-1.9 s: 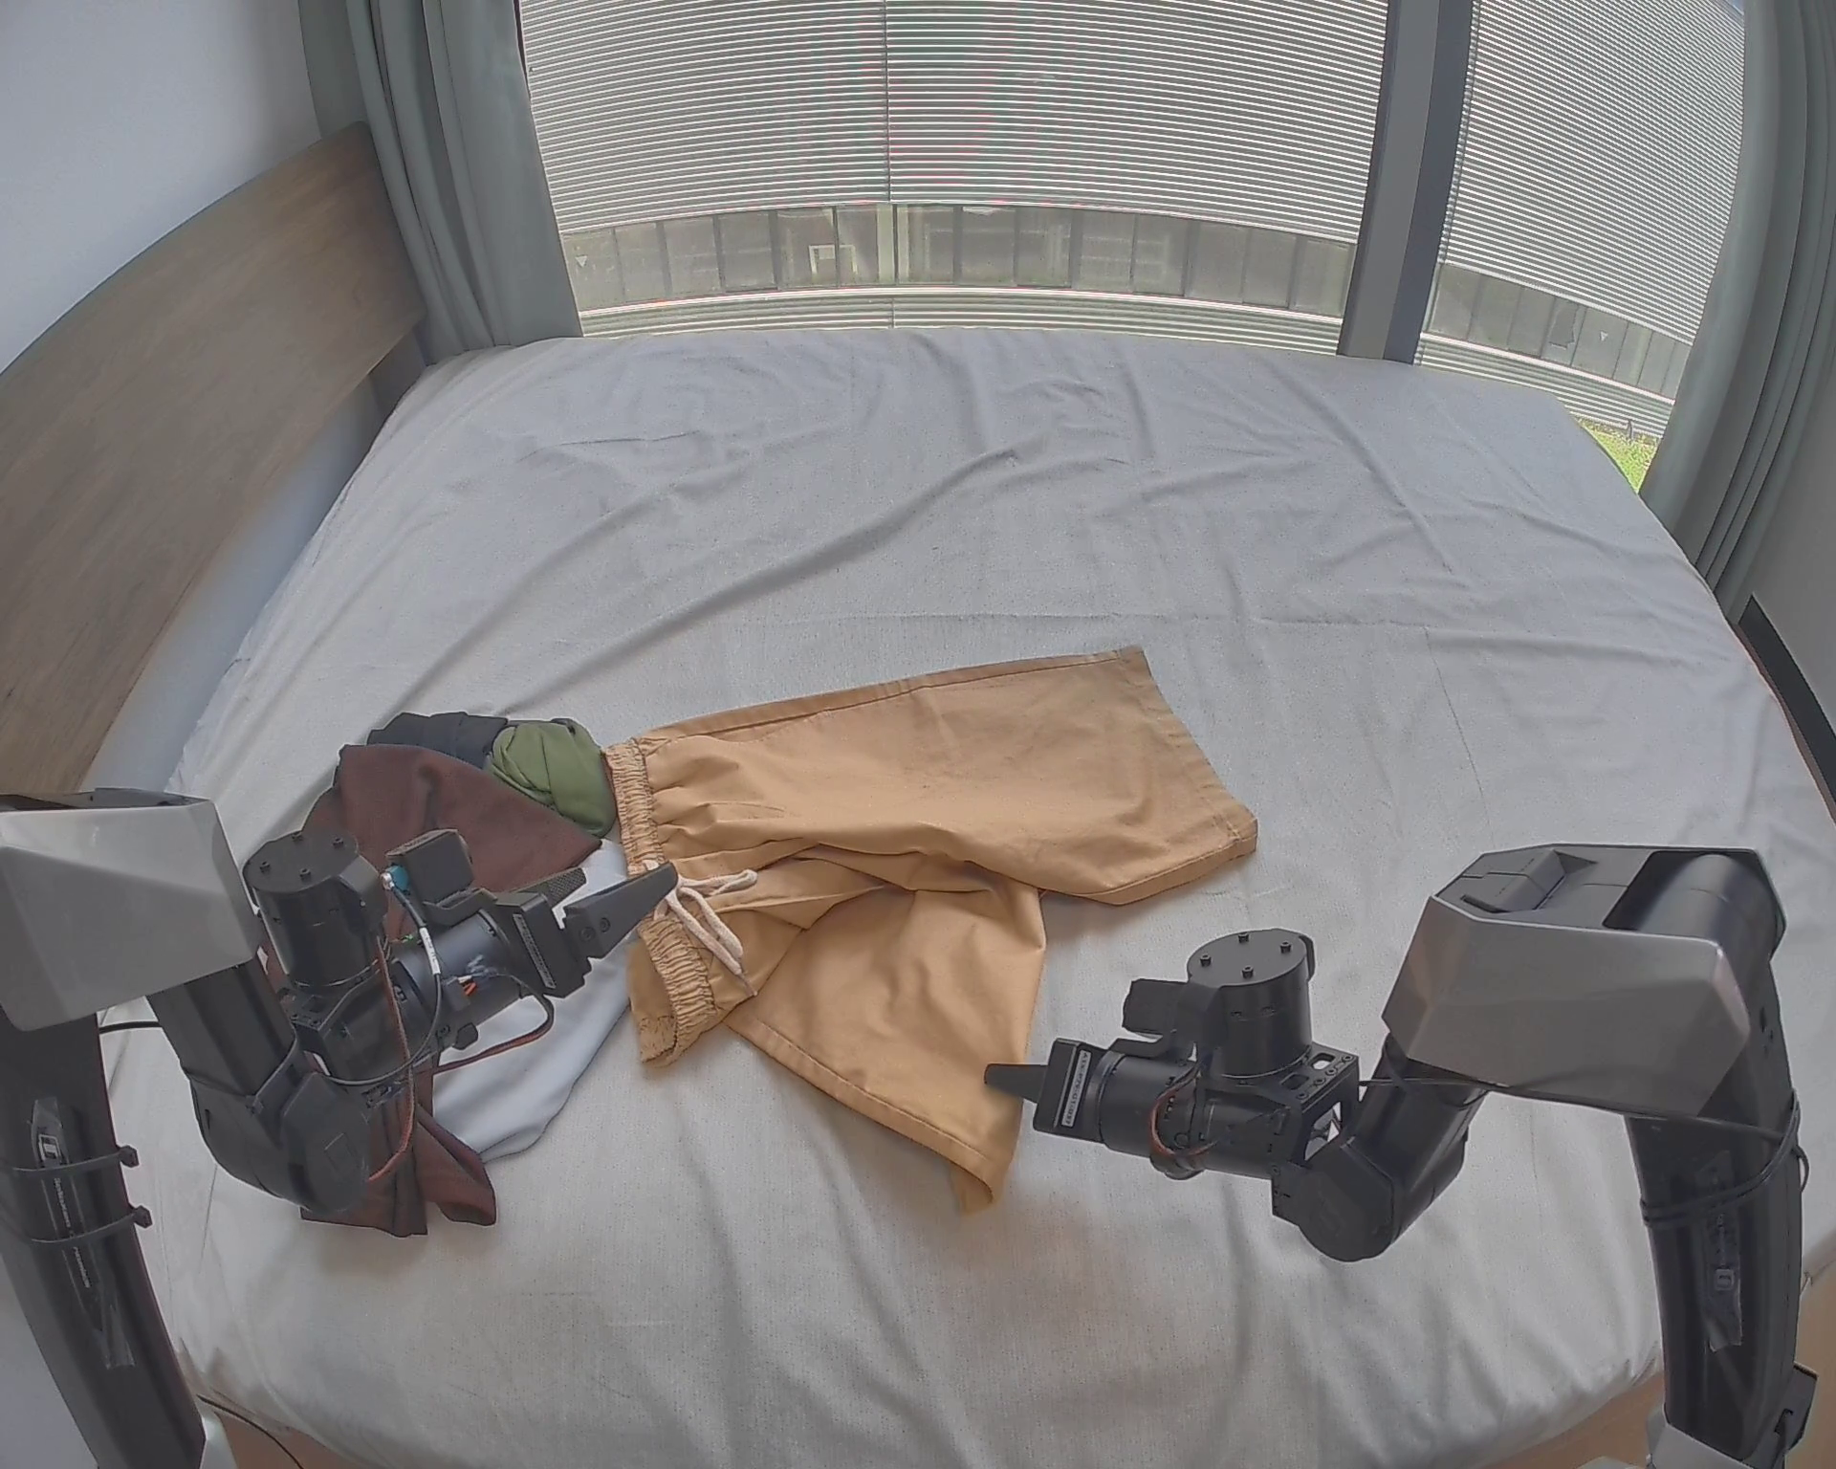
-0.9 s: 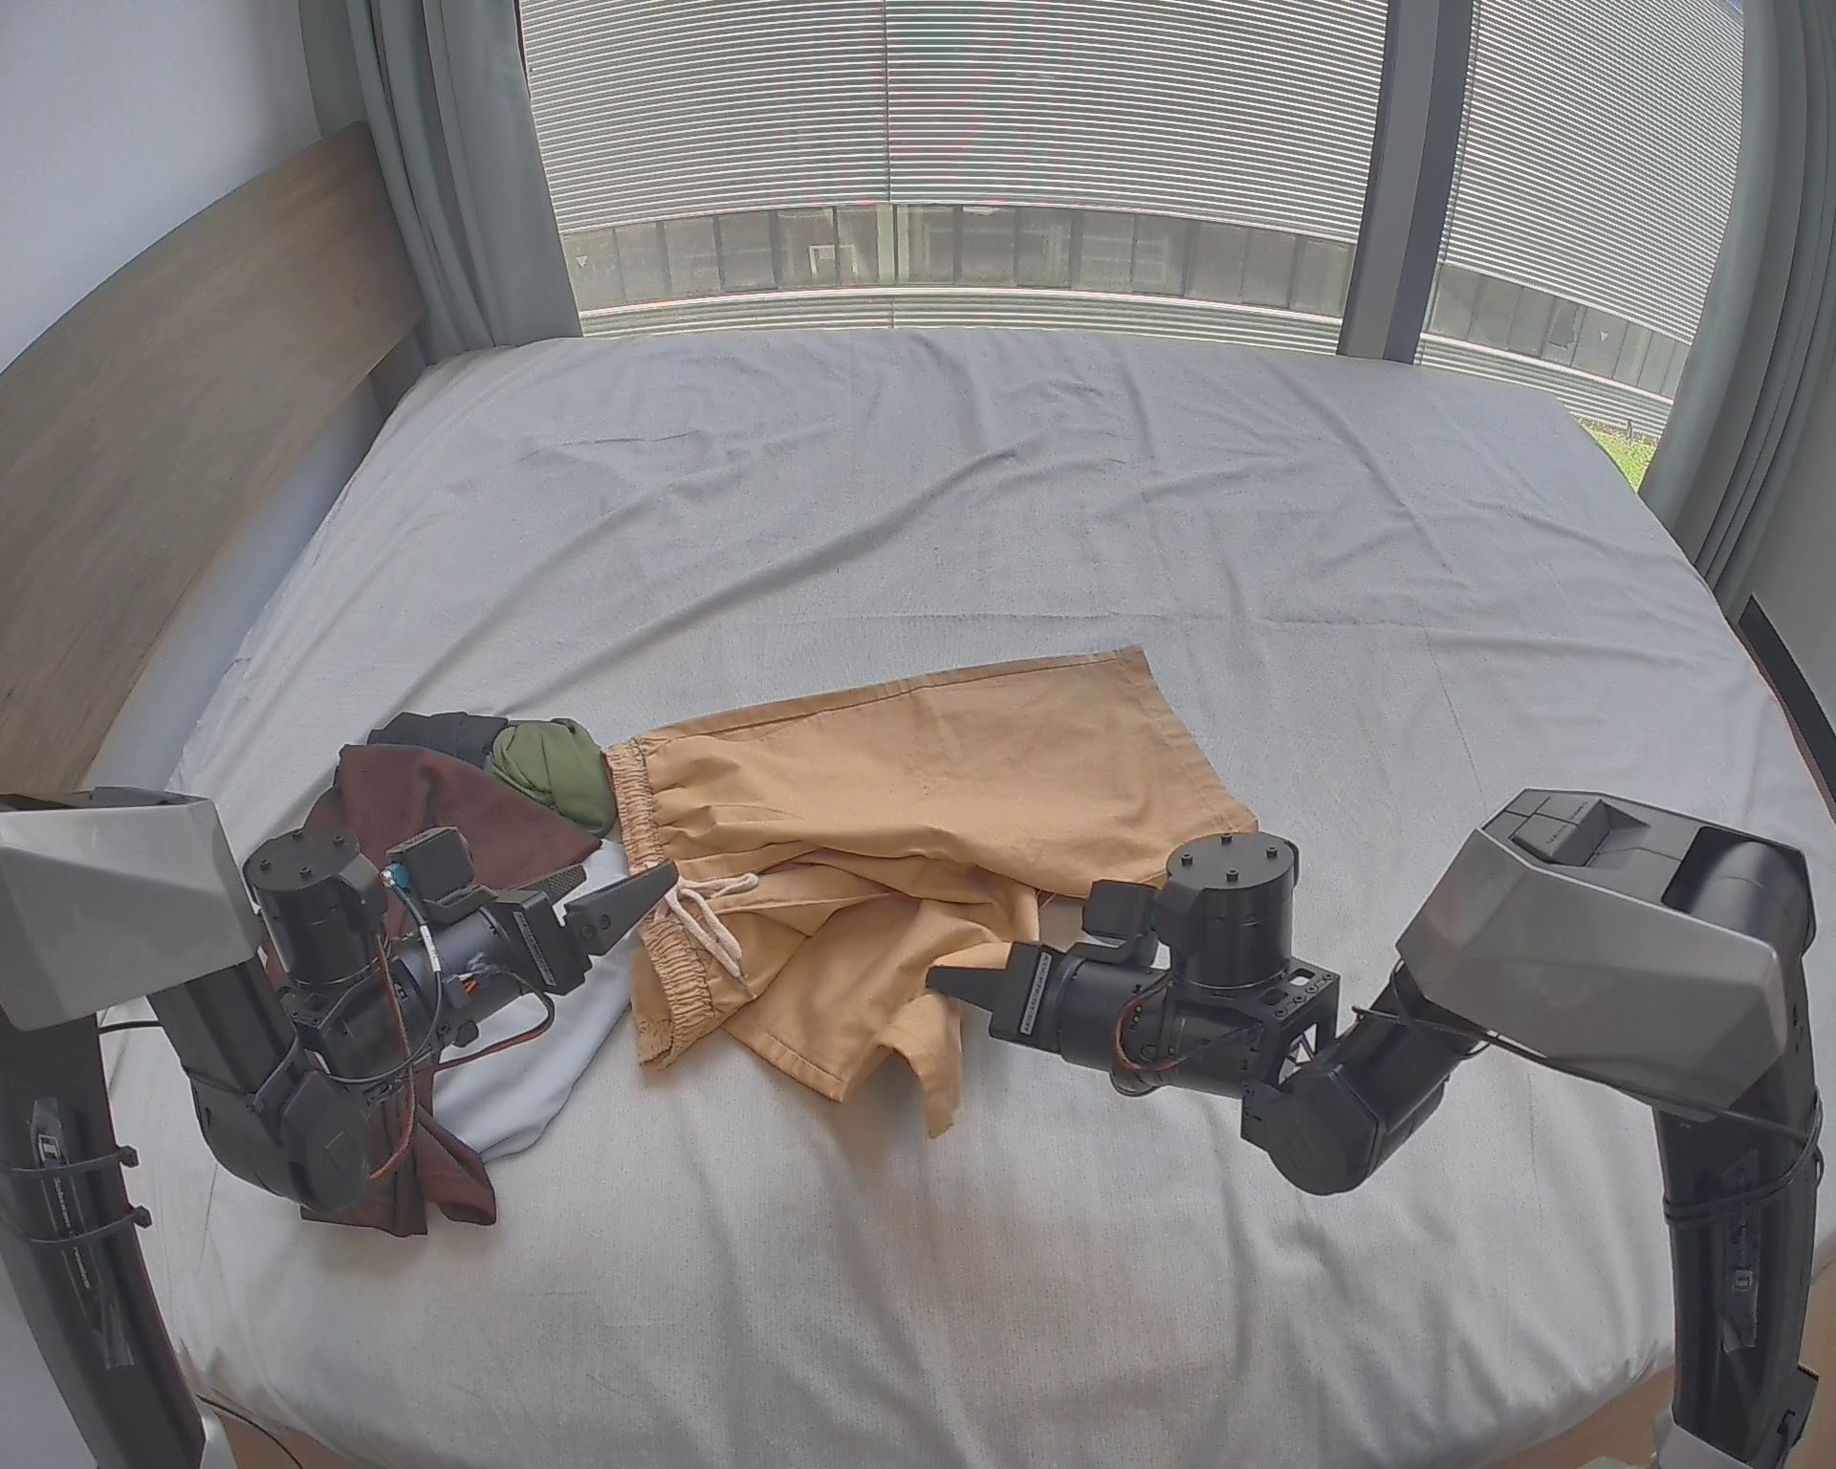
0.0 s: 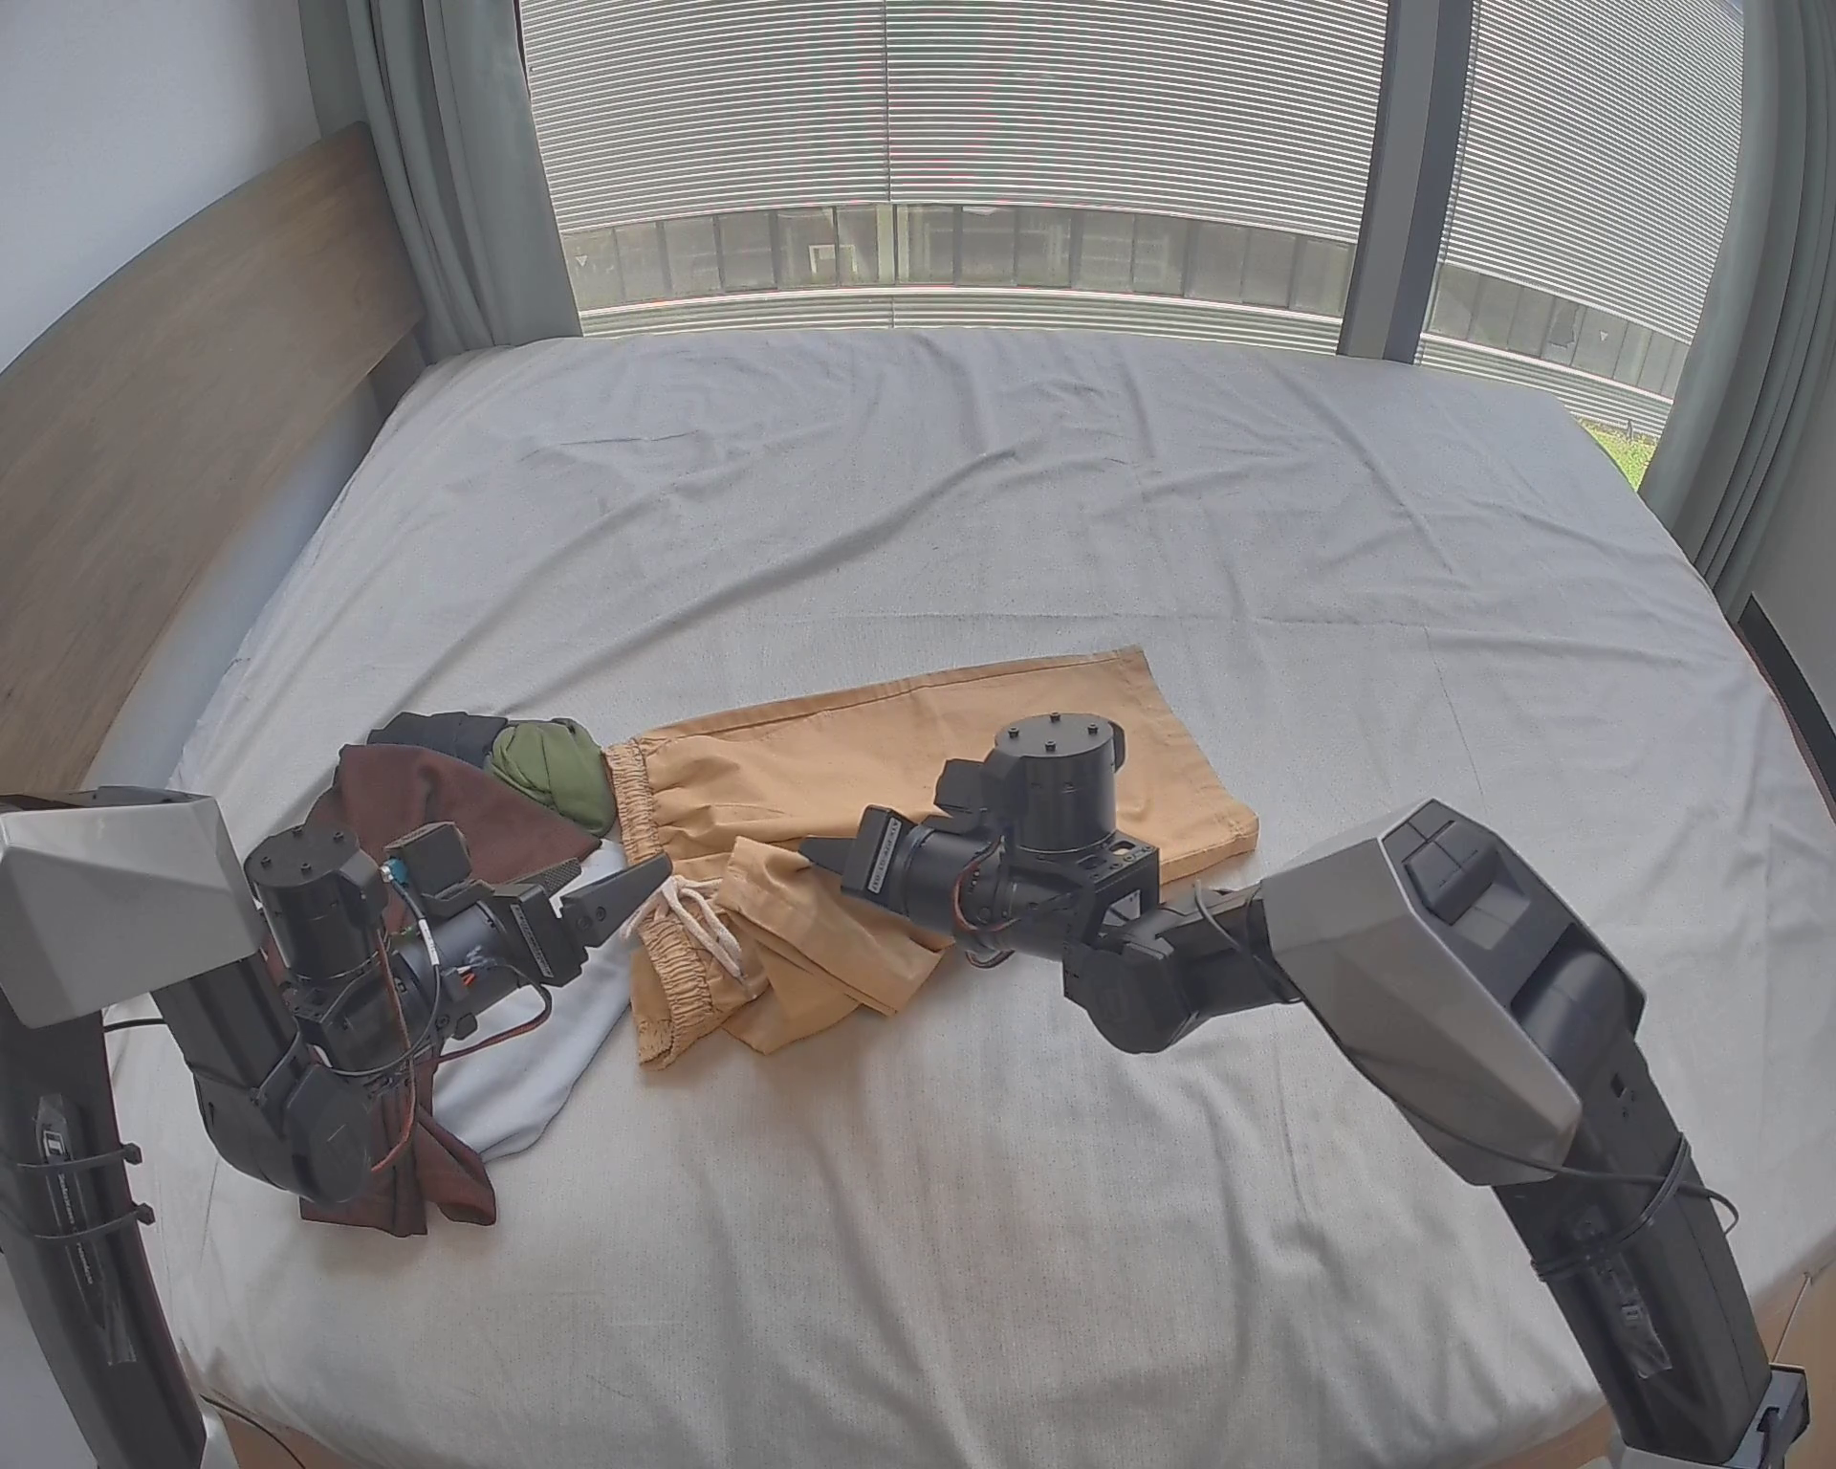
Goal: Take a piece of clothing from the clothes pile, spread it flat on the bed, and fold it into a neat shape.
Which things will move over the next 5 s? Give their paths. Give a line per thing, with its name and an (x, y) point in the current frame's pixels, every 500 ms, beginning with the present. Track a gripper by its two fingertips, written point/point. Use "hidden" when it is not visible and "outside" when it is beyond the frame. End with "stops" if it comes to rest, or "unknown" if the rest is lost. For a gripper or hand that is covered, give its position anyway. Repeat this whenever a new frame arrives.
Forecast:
robot's left gripper: (576, 863)/(662, 861) (571, 862)/(657, 858) (575, 865)/(661, 862) (577, 873)/(663, 870) (572, 862)/(657, 856) (565, 852)/(648, 843) (561, 838)/(640, 820) (559, 834)/(638, 817) (551, 829)/(629, 811) (544, 820)/(622, 801) (538, 814)/(615, 795)
robot's right gripper: (808, 837)/(812, 839) (804, 996)/(809, 998) (755, 909)/(847, 951) (785, 805)/(892, 853) (851, 890)/(961, 930) (852, 961)/(959, 1006) (853, 993)/(953, 1045) (851, 993)/(947, 1051) (834, 981)/(935, 1041) (820, 991)/(923, 1057) (829, 968)/(908, 1021)

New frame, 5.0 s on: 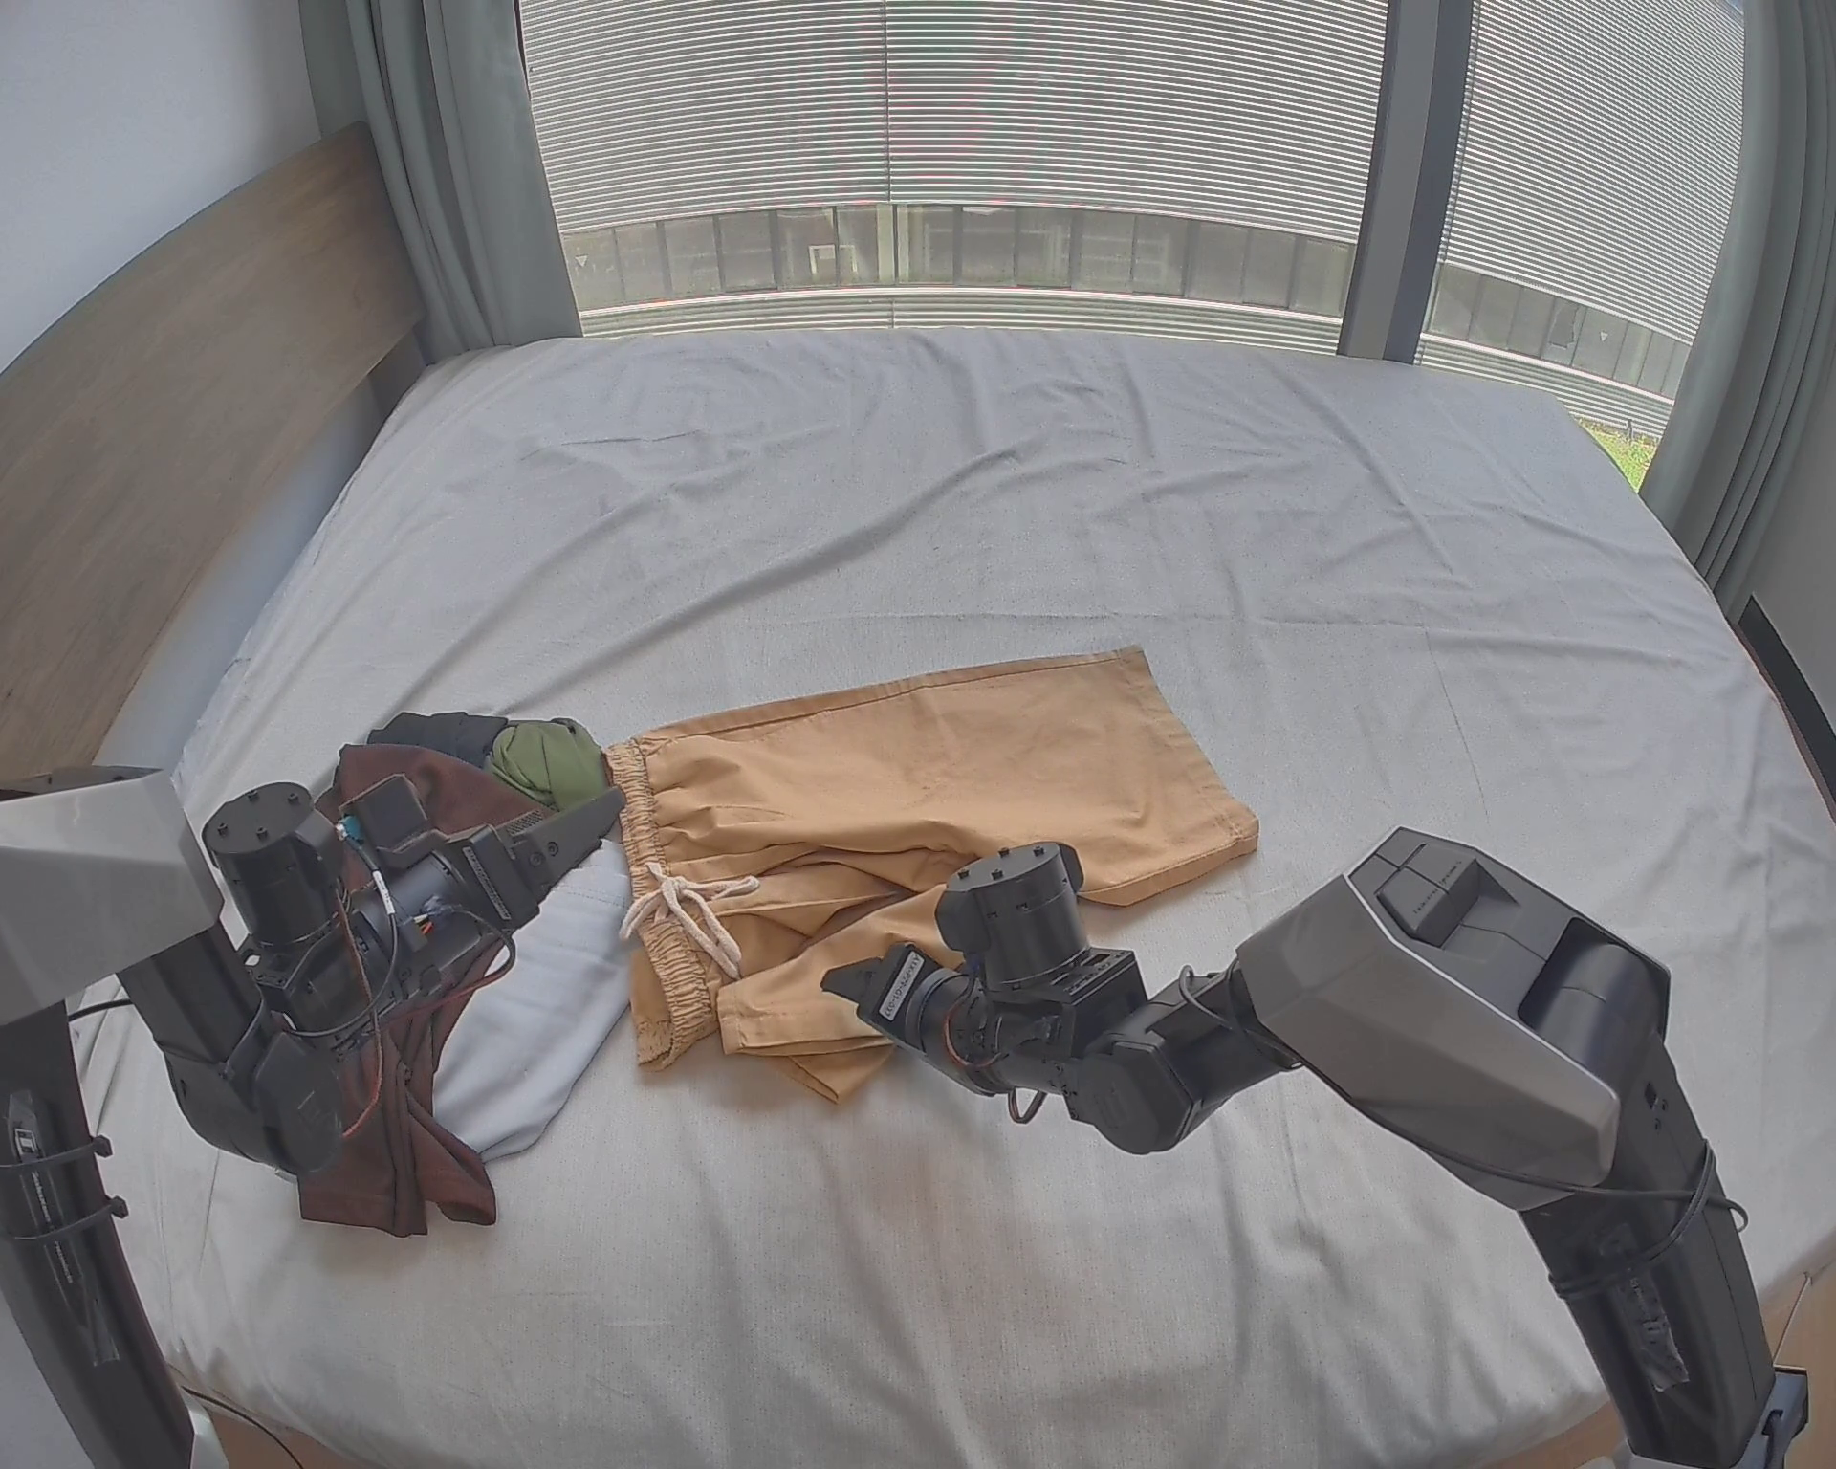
tan drawstring shorts: (907, 843) (909, 843) (912, 848) (912, 849) (913, 850) (914, 851) (915, 852) (925, 857) (929, 872) stops
robot's right gripper: (829, 968)/(908, 1021) (901, 987)/(907, 990) (896, 962)/(960, 1006) (872, 916)/(976, 991) (885, 938)/(930, 971) (927, 965)/(932, 969) (997, 851)/(1002, 856) (1062, 809)/(1068, 814) (1090, 969)/(1095, 973) (1053, 1080)/(1059, 1082) (1026, 1038)/(1139, 1097)

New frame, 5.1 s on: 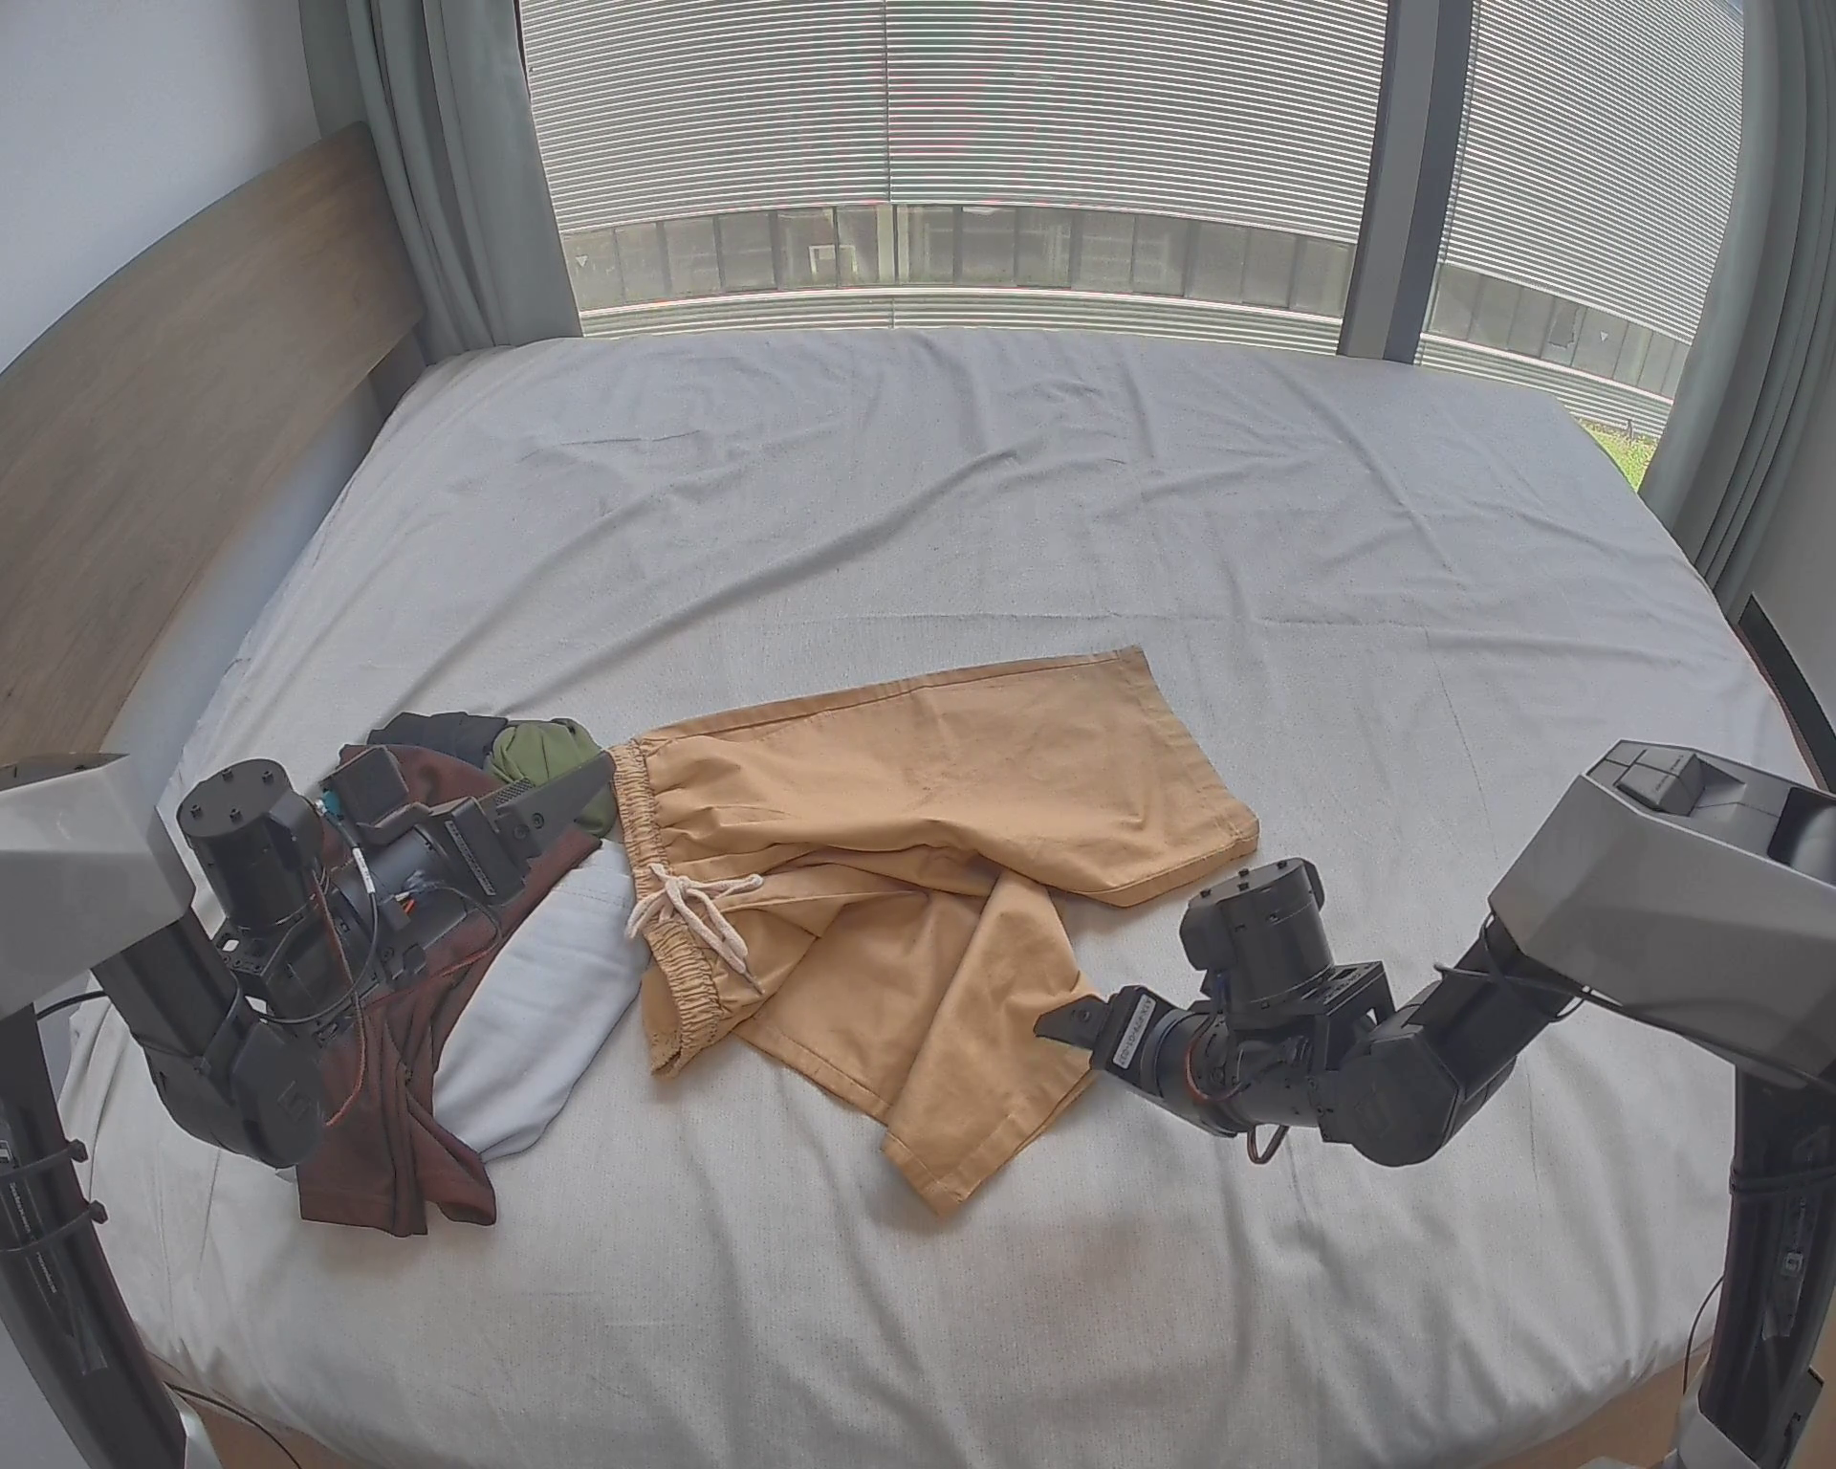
robot's left gripper: (527, 783)/(605, 762) (527, 782)/(605, 762) (527, 785)/(605, 765) (524, 786)/(601, 765) (523, 787)/(601, 767) (525, 790)/(602, 770) (530, 802)/(608, 782) (538, 816)/(616, 797) (538, 821)/(617, 802) (533, 814)/(611, 795) (544, 828)/(622, 809)
robot's right gripper: (1043, 1019)/(1153, 1080) (1046, 951)/(1140, 1027) (997, 972)/(1095, 1048) (1016, 907)/(1106, 987) (1075, 844)/(1164, 923) (1123, 848)/(1211, 925) (1092, 1005)/(1196, 1050) (1043, 1100)/(1153, 1129) (1030, 1113)/(1139, 1147) (1076, 1123)/(1082, 1125) (1153, 1106)/(1158, 1108)

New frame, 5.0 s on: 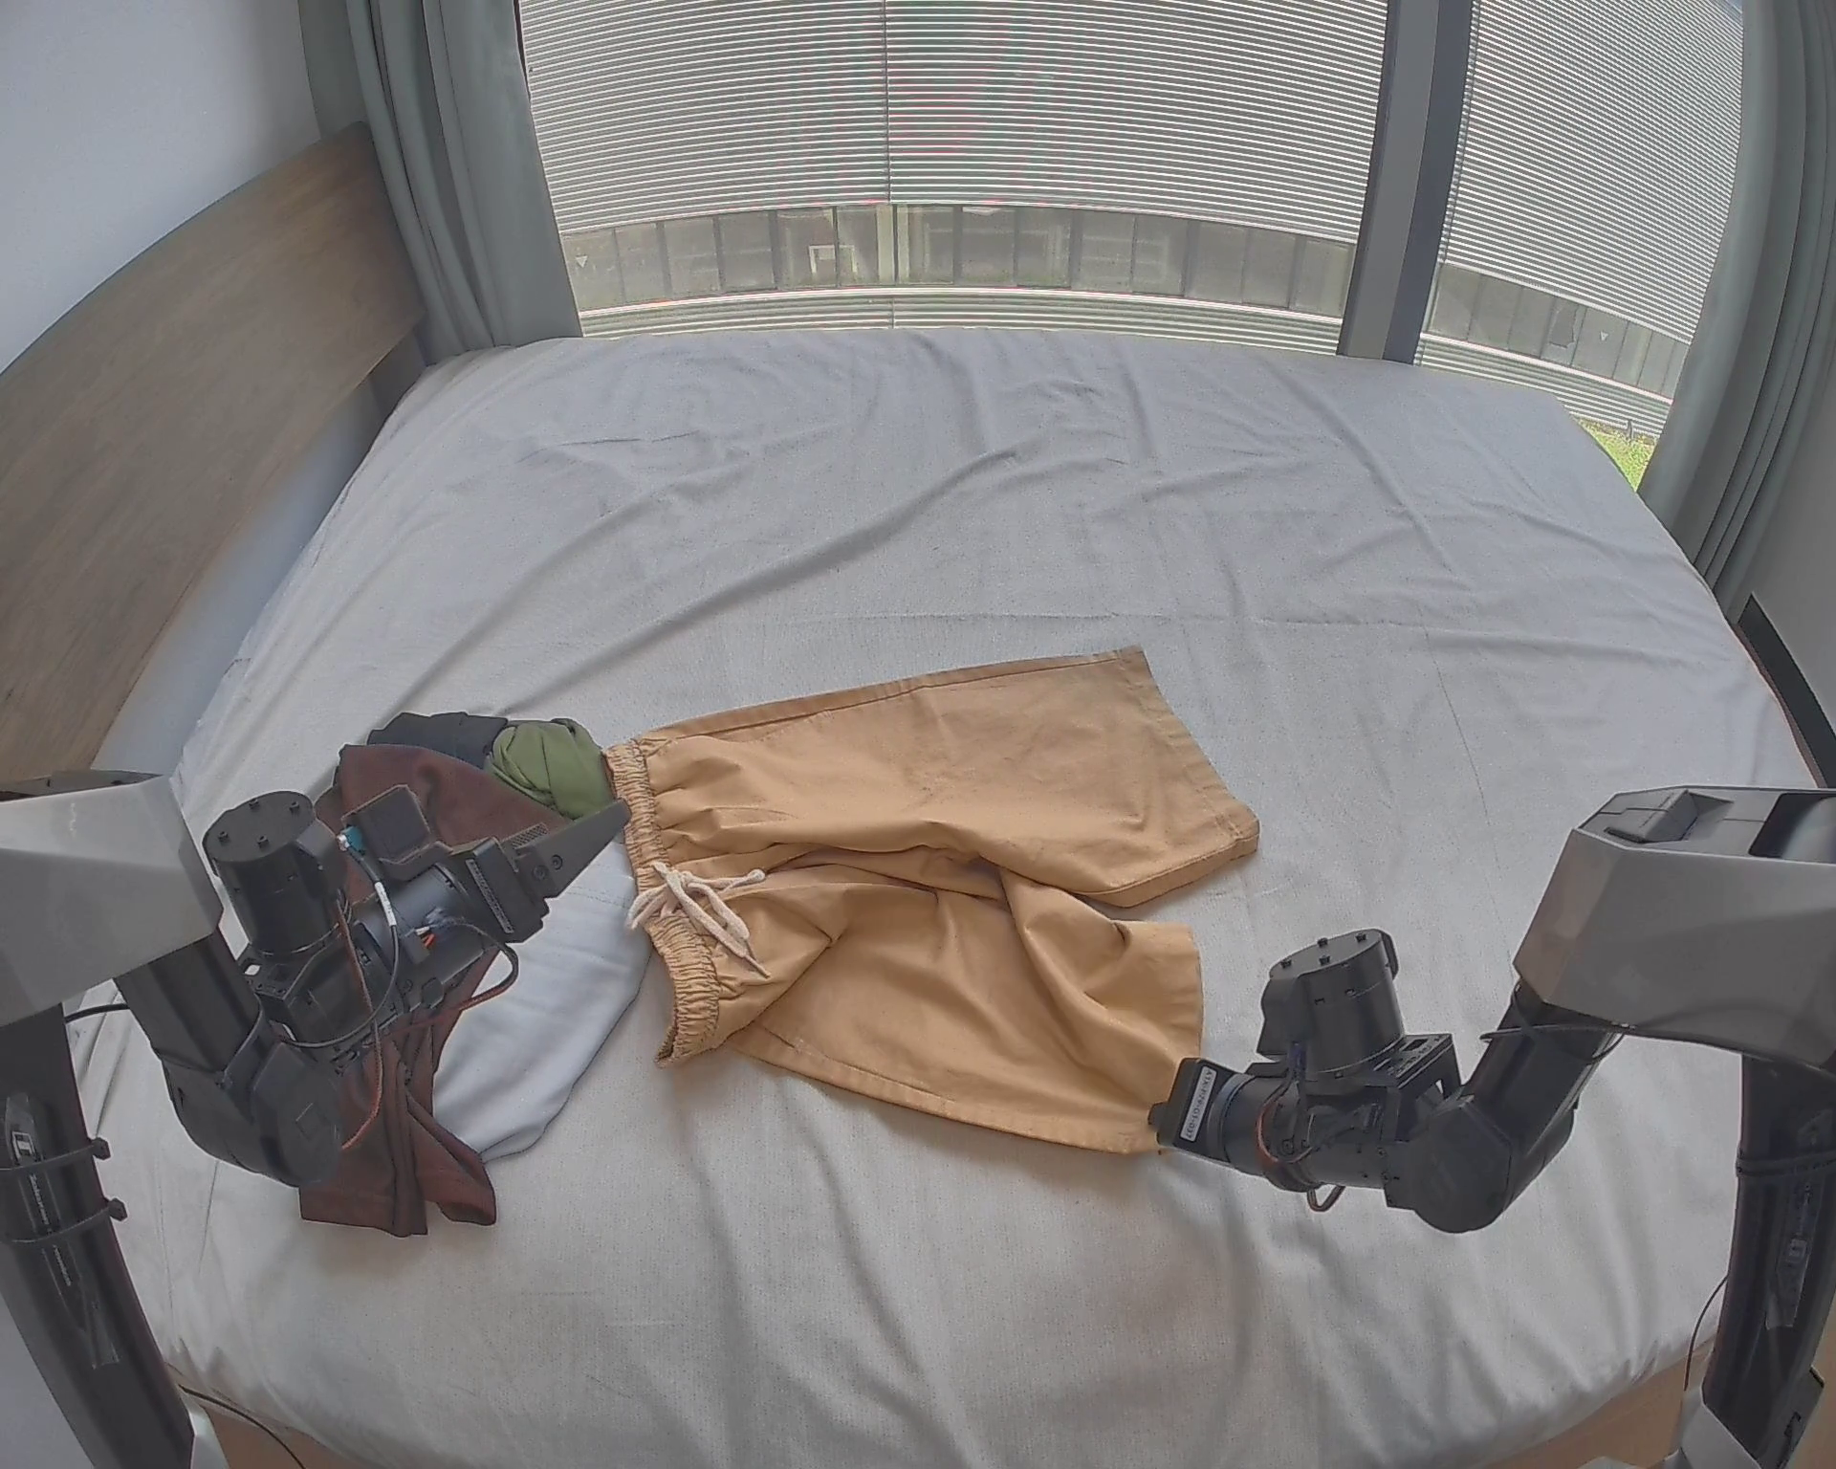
tan drawstring shorts: (955, 895) (961, 907) (961, 911) (961, 912) (962, 913) (965, 922) (958, 958) (958, 971) stops
robot's left gripper: (544, 828)/(622, 809) (589, 900)/(671, 888) (612, 987)/(701, 989) (639, 1040)/(730, 1047) (660, 1037)/(716, 1042) (666, 1043)/(673, 1043) (628, 1119)/(635, 1120) (625, 1136)/(632, 1136) (571, 1113)/(668, 1117) (576, 1076)/(673, 1081) (584, 1074)/(680, 1080)
robot's right gripper: (1153, 1106)/(1158, 1108) (1221, 1107)/(1227, 1109) (1237, 1113)/(1243, 1115) (1238, 1113)/(1244, 1115) (1238, 1113)/(1244, 1115) (1276, 1111)/(1282, 1113) (1284, 1167)/(1290, 1168) (1285, 1202)/(1291, 1202) (1261, 1159)/(1369, 1167) (1257, 1035)/(1351, 1060) (1209, 994)/(1284, 1046)

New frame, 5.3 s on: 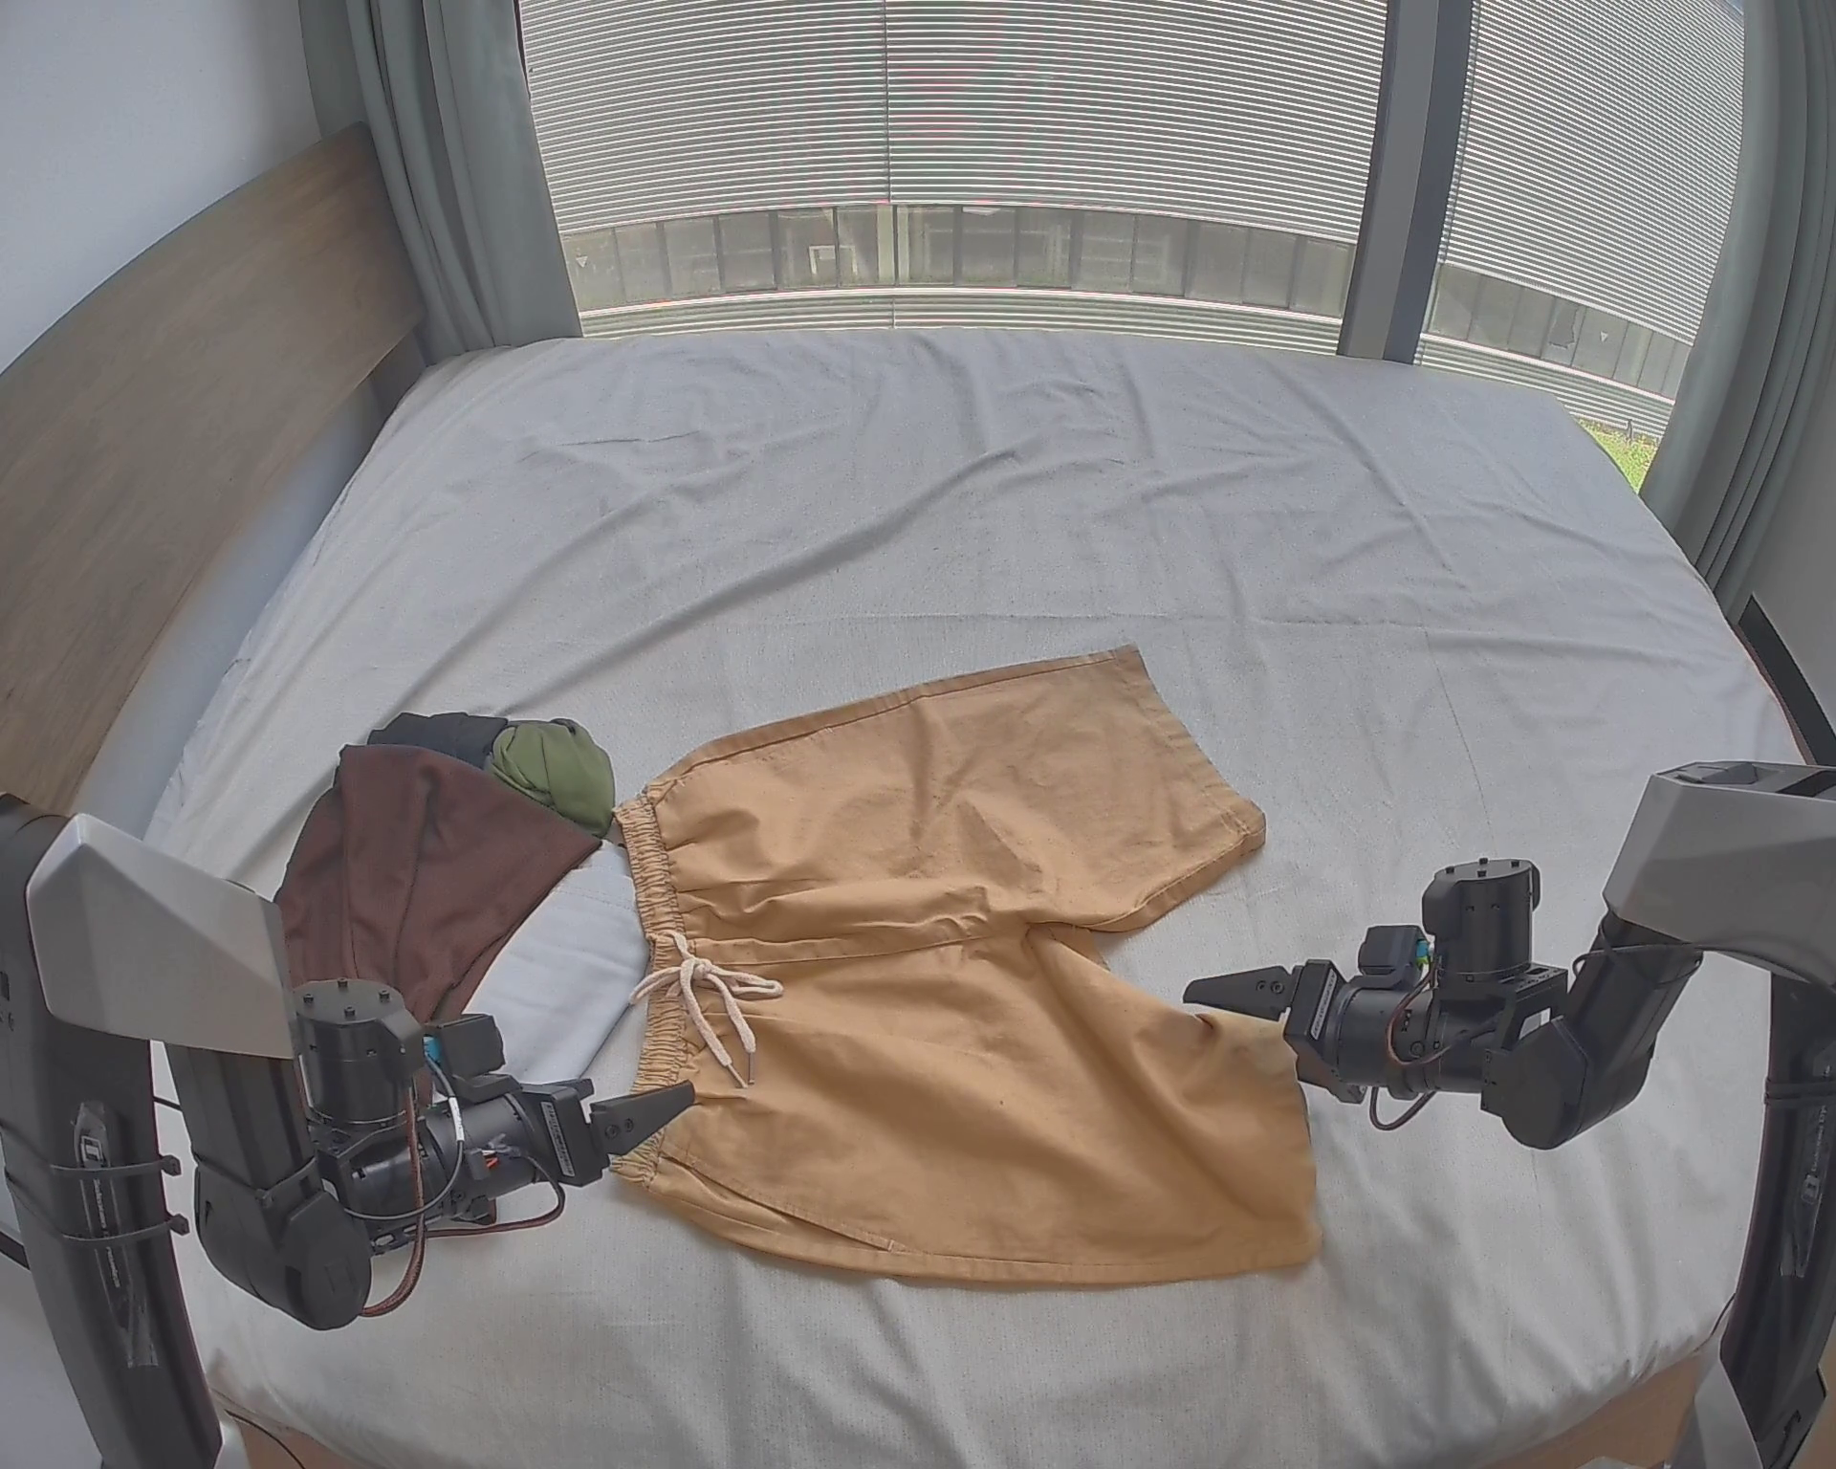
robot's left gripper: (591, 1081)/(687, 1088) (593, 1088)/(690, 1095) (600, 1091)/(697, 1099) (608, 1096)/(705, 1106) (610, 1098)/(708, 1109) (610, 1101)/(708, 1112) (606, 1097)/(704, 1106) (594, 1094)/(691, 1101) (584, 1125)/(679, 1128) (606, 1153)/(700, 1156) (655, 1148)/(663, 1148)
robot's right gripper: (1191, 986)/(1254, 1046) (1190, 921)/(1247, 985) (1218, 950)/(1235, 969) (1257, 943)/(1259, 946) (1302, 892)/(1305, 895) (1313, 897)/(1315, 901) (1330, 917)/(1333, 920) (1307, 885)/(1375, 942) (1239, 929)/(1316, 971) (1236, 930)/(1313, 970) (1244, 959)/(1324, 993)

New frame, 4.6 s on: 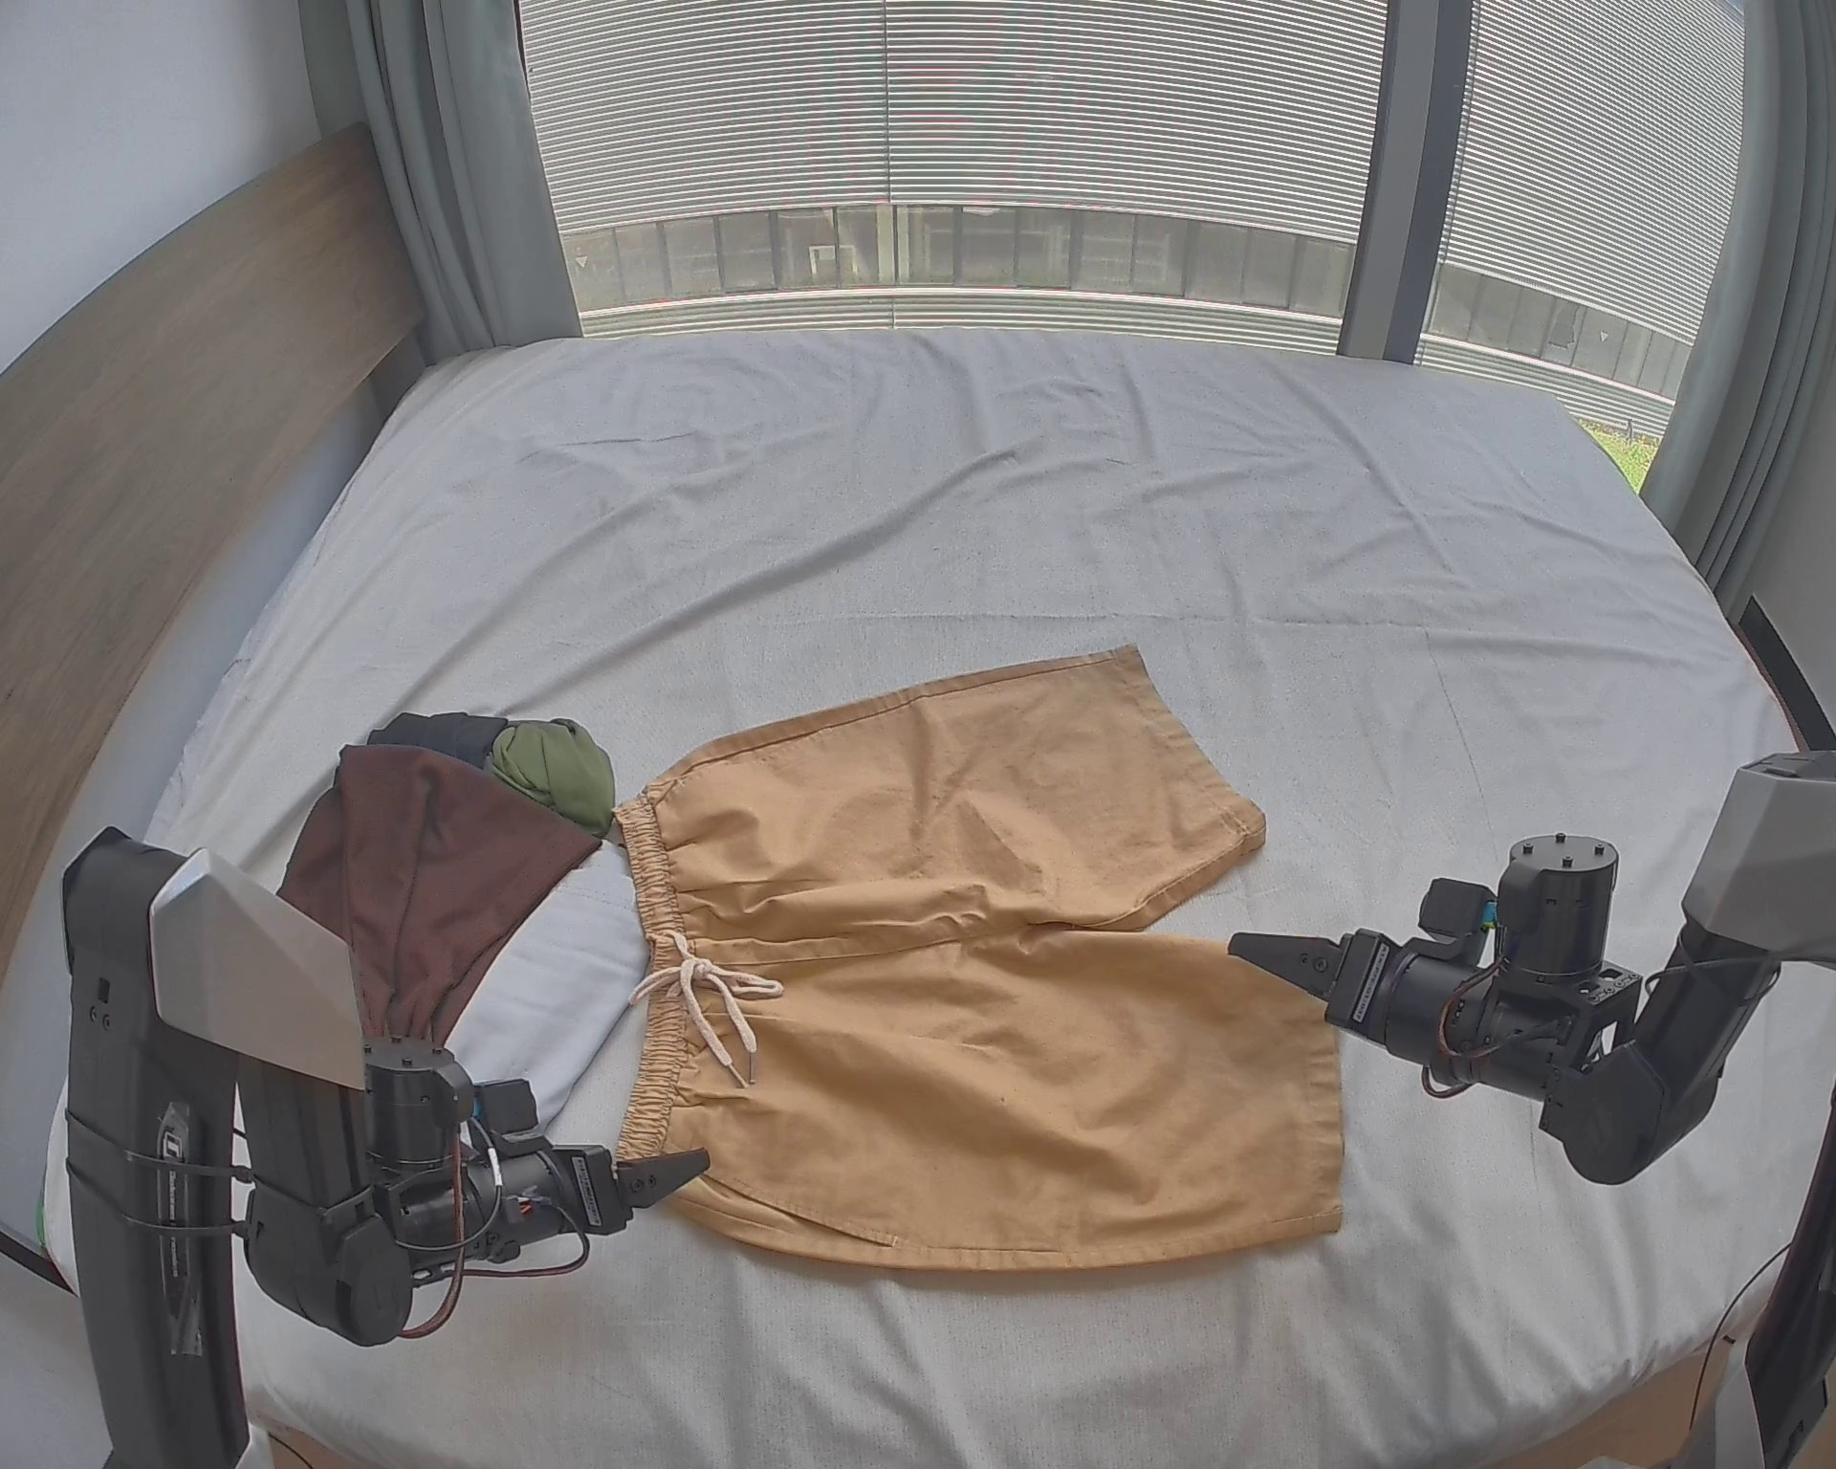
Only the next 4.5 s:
tan drawstring shorts: (970, 978) (970, 978) (970, 978) (970, 978) (970, 978) (972, 976) (975, 982) (971, 1012) stops
robot's left gripper: (609, 1154)/(703, 1156) (655, 1148)/(662, 1148) (656, 1146)/(663, 1146) (655, 1145)/(663, 1145) (655, 1145)/(663, 1145) (655, 1144)/(663, 1144) (638, 1148)/(645, 1147) (618, 1213)/(625, 1214) (629, 1247)/(637, 1248) (631, 1204)/(638, 1205)
robot's right gripper: (1238, 934)/(1315, 973) (1246, 977)/(1327, 1007) (1281, 1126)/(1374, 1131) (1263, 1183)/(1358, 1187) (1264, 1189)/(1335, 1200) (1306, 1191)/(1311, 1192) (1321, 1204)/(1326, 1204) (1337, 1236)/(1343, 1236) (1347, 1246)/(1352, 1245) (1338, 1181)/(1344, 1180)

